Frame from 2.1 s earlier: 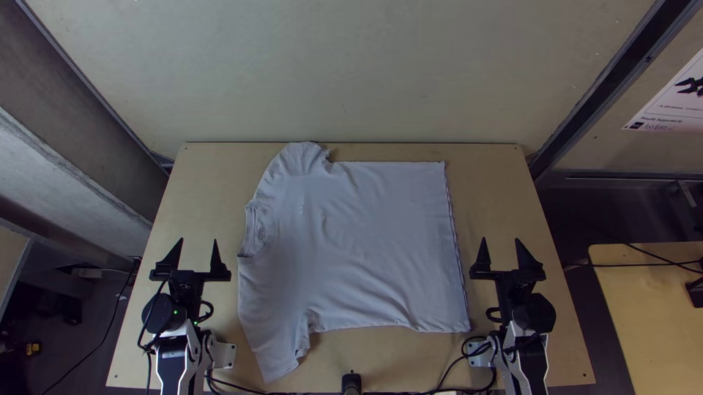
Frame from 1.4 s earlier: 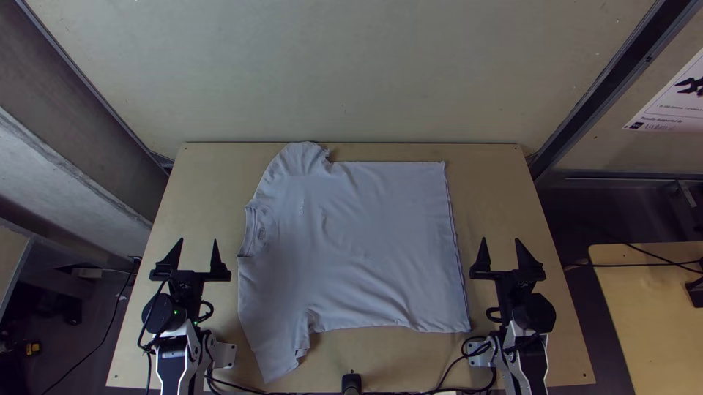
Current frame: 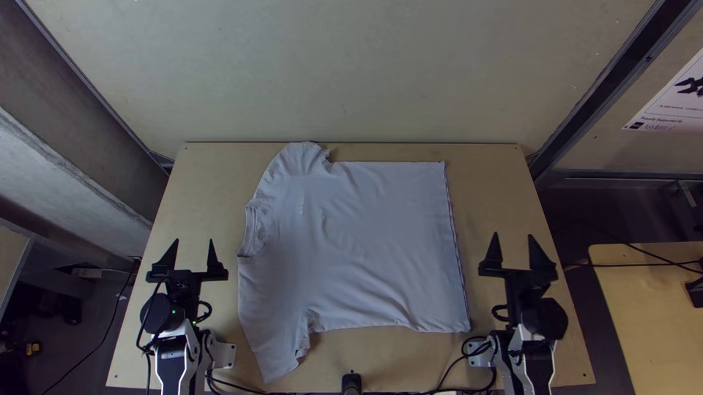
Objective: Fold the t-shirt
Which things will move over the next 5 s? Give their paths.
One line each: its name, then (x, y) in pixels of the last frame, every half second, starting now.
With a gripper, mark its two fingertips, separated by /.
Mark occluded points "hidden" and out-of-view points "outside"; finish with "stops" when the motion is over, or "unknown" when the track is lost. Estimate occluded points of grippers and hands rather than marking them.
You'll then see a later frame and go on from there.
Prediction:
robot's left gripper: (178, 239)/(216, 240) (162, 216)/(206, 219) (137, 156)/(187, 161) (182, 107)/(226, 115) (218, 103)/(253, 106) (241, 127)/(269, 128) (253, 143)/(279, 144) (262, 152)/(286, 154) (270, 152)/(294, 157) (264, 153)/(288, 157) (261, 154)/(285, 158)
robot's right gripper: (493, 231)/(530, 234) (518, 210)/(563, 212) (524, 156)/(572, 157) (516, 107)/(562, 109) (489, 98)/(527, 102) (467, 121)/(498, 129) (458, 132)/(487, 139) (455, 136)/(483, 144) (448, 149)/(475, 156) (439, 153)/(464, 160) (430, 156)/(454, 163)

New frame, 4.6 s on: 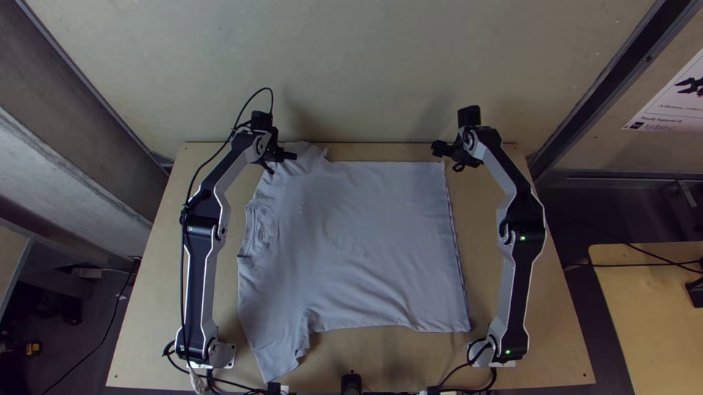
robot's left gripper: (263, 153)/(287, 157) (260, 154)/(284, 158) (257, 155)/(282, 158) (262, 147)/(266, 147) (247, 142)/(269, 142) (250, 146)/(250, 146) (245, 164)/(245, 164) (228, 187)/(252, 187) (240, 214)/(240, 214) (225, 229)/(253, 229) (217, 222)/(245, 222)
robot's right gripper: (437, 153)/(462, 160) (429, 158)/(453, 165) (428, 161)/(452, 167) (429, 155)/(453, 160) (431, 142)/(457, 148) (434, 143)/(460, 148) (437, 159)/(464, 163) (438, 176)/(467, 179) (436, 194)/(463, 197) (441, 199)/(470, 201) (466, 201)/(498, 206)

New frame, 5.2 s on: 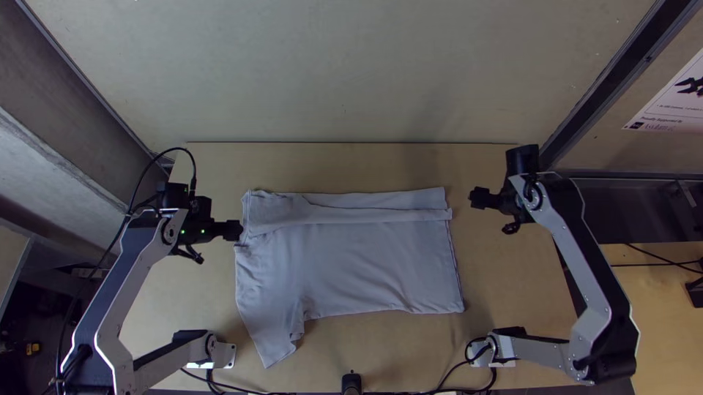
light grey t-shirt: (338, 258) (338, 258) (338, 258) (338, 258) (338, 258) (339, 258) (340, 257) (341, 257) (341, 250) (341, 244) (341, 237)
robot's left gripper: (213, 228)/(243, 229) (227, 275)/(256, 285) (233, 312)/(259, 328) (234, 324)/(261, 341) (238, 320)/(265, 337) (247, 316)/(272, 334) (248, 313)/(273, 330) (248, 312)/(273, 329) (252, 306)/(257, 308) (243, 291)/(247, 293) (229, 252)/(253, 260)
robot's right gripper: (477, 200)/(512, 206) (473, 217)/(508, 221) (470, 225)/(504, 229) (469, 225)/(504, 229) (466, 237)/(500, 241) (456, 274)/(489, 273) (448, 309)/(480, 305) (442, 312)/(473, 309) (443, 302)/(474, 300) (449, 274)/(481, 275) (446, 249)/(477, 251)

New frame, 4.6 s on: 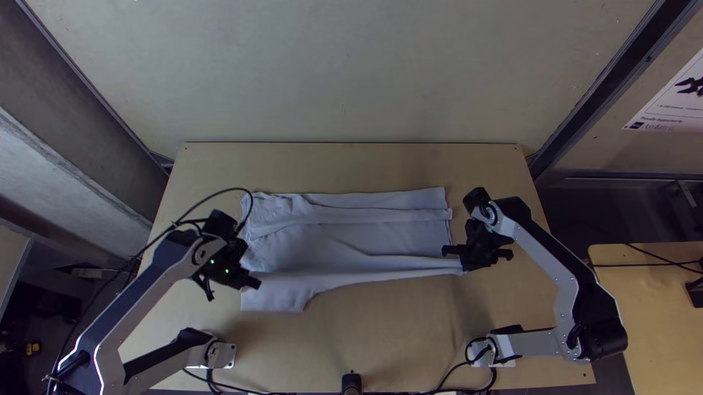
light grey t-shirt: (341, 242) (341, 235) (342, 228) (343, 221) stops
robot's left gripper: (232, 279)/(256, 289) (241, 252)/(241, 252) (242, 231)/(242, 231) (248, 214)/(248, 214) (256, 207)/(256, 207) (246, 198)/(271, 205) (230, 191)/(255, 190) (222, 209)/(239, 199) (228, 225)/(239, 212) (233, 220)/(241, 206) (260, 221)/(269, 210)
robot's right gripper: (449, 269)/(480, 270) (445, 243)/(476, 245) (439, 223)/(469, 225) (433, 207)/(462, 208) (427, 206)/(454, 208) (430, 203)/(458, 205) (459, 176)/(491, 182) (478, 168)/(514, 175) (481, 165)/(517, 173) (473, 170)/(510, 176) (473, 170)/(509, 176)

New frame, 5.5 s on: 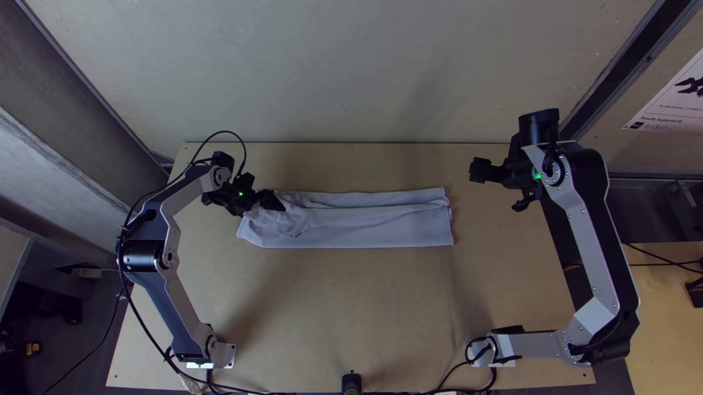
light grey t-shirt: (345, 218) (310, 217) (276, 216) (257, 215) (264, 216) (270, 217) (275, 217) (279, 216) stops
robot's left gripper: (267, 218)/(285, 212) (266, 217)/(287, 214) (215, 212)/(239, 211) (146, 193)/(176, 199) (156, 160)/(188, 179) (211, 175)/(238, 198) (251, 187)/(274, 210) (281, 189)/(303, 209) (349, 210)/(374, 223) (332, 187)/(360, 198) (243, 127)/(281, 134)
robot's right gripper: (472, 172)/(508, 179) (472, 172)/(508, 179) (472, 172)/(508, 179) (469, 176)/(504, 182) (469, 177)/(503, 183) (477, 178)/(512, 187) (476, 184)/(510, 192) (475, 190)/(509, 198) (470, 202)/(504, 209) (475, 182)/(509, 189) (488, 147)/(528, 149)

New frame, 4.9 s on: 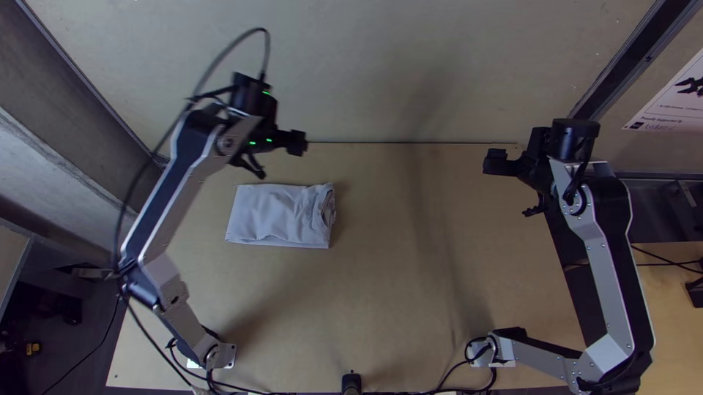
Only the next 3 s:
robot's left gripper: (264, 133)/(300, 140) (154, 120)/(197, 122) (121, 145)/(171, 149) (137, 196)/(183, 196) (155, 223)/(199, 224) (174, 231)/(213, 231) (185, 240)/(221, 239)
robot's right gripper: (486, 151)/(525, 154) (497, 138)/(538, 141) (534, 140)/(583, 143) (545, 193)/(594, 196) (538, 228)/(586, 231) (481, 231)/(520, 228) (466, 241)/(501, 236)

